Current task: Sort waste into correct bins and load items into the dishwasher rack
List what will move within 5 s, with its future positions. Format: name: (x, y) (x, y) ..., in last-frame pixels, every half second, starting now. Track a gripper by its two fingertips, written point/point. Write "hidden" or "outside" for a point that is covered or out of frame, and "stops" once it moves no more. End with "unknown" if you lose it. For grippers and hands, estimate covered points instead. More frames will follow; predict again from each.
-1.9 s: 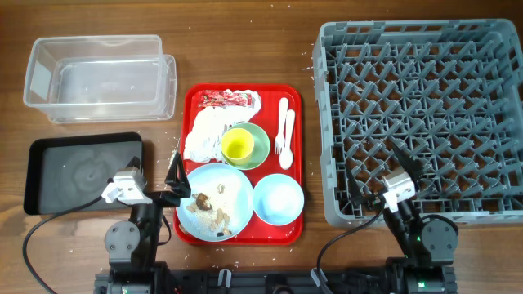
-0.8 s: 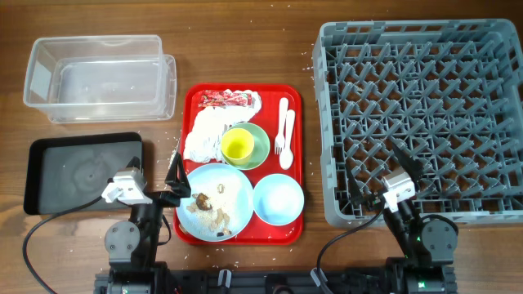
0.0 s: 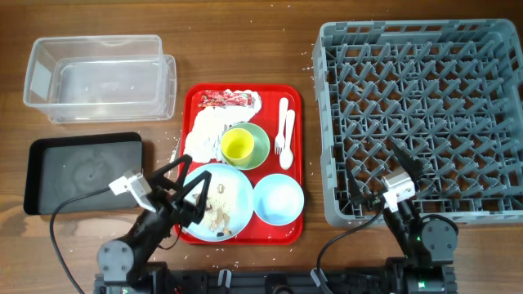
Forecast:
crumpled white napkin: (218, 124) (218, 124) (218, 124) (215, 129) (210, 136) hidden hidden (123, 84) (124, 82) (121, 80) (120, 80)
red candy wrapper: (225, 99) (225, 99) (225, 99) (223, 99) (219, 101) (218, 107) (218, 111) (218, 114) (218, 114) (218, 114) (186, 101)
robot's left gripper: (187, 155)/(206, 170) (175, 110)/(208, 95) (191, 105)/(220, 102) (208, 113)/(208, 113) (207, 113)/(207, 113) (224, 116)/(224, 116) (143, 30)/(143, 30) (100, 54)/(102, 52) (90, 68)/(119, 36) (187, 105)/(225, 95) (195, 111)/(225, 113)

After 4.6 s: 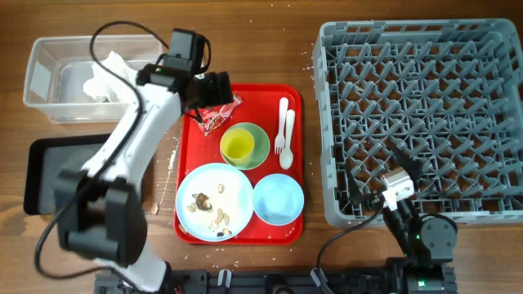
red candy wrapper: (218, 114) (179, 98) (139, 83) (108, 73) (114, 85) (117, 90) stops
robot's left gripper: (191, 101)/(227, 93) (198, 109)/(223, 112) (209, 87)/(209, 87) (83, 86)/(95, 52) (72, 140)/(89, 95) (76, 156)/(94, 111) stops
robot's right gripper: (346, 164)/(389, 144) (346, 164)/(389, 144) (346, 164)/(389, 144) (346, 164)/(389, 144) (346, 164)/(389, 144) (324, 226)/(357, 183) (325, 165)/(328, 114) (276, 75)/(294, 74) (207, 139)/(236, 124) (215, 144)/(232, 139) (231, 150)/(231, 149)

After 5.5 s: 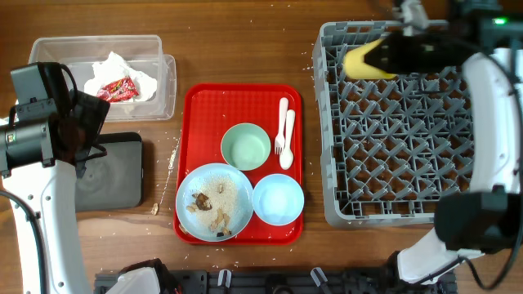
yellow cup: (369, 62) (376, 64) (383, 67) (388, 69) (391, 71) (394, 74) (395, 83) (401, 79) (399, 83) hidden (396, 87)
robot's right gripper: (363, 60)/(364, 60) (375, 61)/(376, 61) (399, 65)/(399, 65) (378, 66)/(379, 69) (429, 75)/(440, 86) (389, 44)/(390, 44) (404, 73)/(404, 73) (303, 103)/(339, 109) (323, 138)/(327, 138) (326, 152)/(338, 151) (235, 123)/(252, 115)

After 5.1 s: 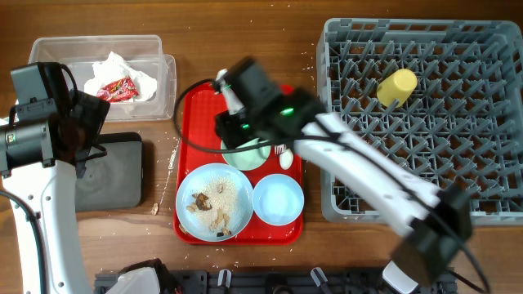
green bowl: (245, 146) (245, 146) (260, 136) (373, 107) (369, 126) (372, 124) (382, 129) (385, 132) stops
robot's right gripper: (220, 130)/(236, 123) (218, 149)/(232, 146) (229, 132)/(229, 132) (370, 101)/(370, 101) (373, 117)/(373, 117) (371, 117)/(371, 118) (415, 115)/(431, 126) (394, 125)/(395, 125) (335, 133)/(363, 135) (246, 220)/(268, 208) (254, 217)/(260, 214)

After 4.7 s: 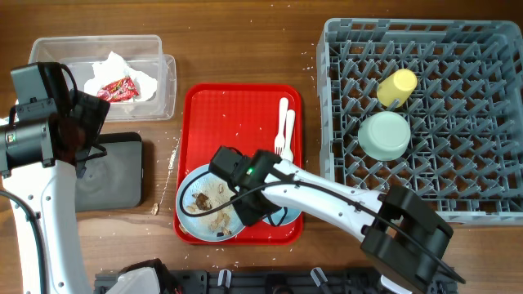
small light blue bowl: (278, 199) (276, 201) (320, 145) (336, 163) (347, 169) (349, 164) (346, 155) (364, 149) (383, 168) (389, 181) (389, 181)
robot's right gripper: (251, 217)/(263, 210) (257, 214)/(257, 214) (302, 146)/(302, 146) (358, 154)/(358, 154) (349, 163)/(349, 163) (361, 155)/(361, 156) (356, 147)/(356, 147) (373, 146)/(373, 146) (398, 158)/(406, 163) (400, 142)/(421, 151) (267, 102)/(309, 101)

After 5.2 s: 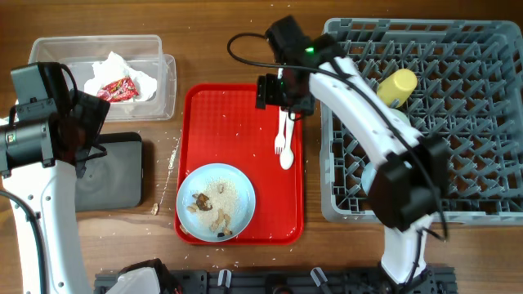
white plastic fork: (281, 127) (281, 127) (280, 127) (301, 112) (366, 65) (369, 64) (351, 93) stops
white plastic spoon: (288, 140) (288, 140) (291, 140) (291, 140) (291, 140) (291, 140) (291, 140) (291, 140) (289, 141) (290, 137) (326, 114)
robot's right gripper: (260, 105)/(291, 109) (268, 121)/(284, 124) (277, 130)/(281, 131) (287, 105)/(289, 105) (362, 63)/(364, 63) (364, 62)/(366, 62) (352, 76)/(361, 77) (261, 139)/(292, 138) (272, 141)/(298, 143) (282, 144)/(283, 144) (359, 56)/(360, 56)

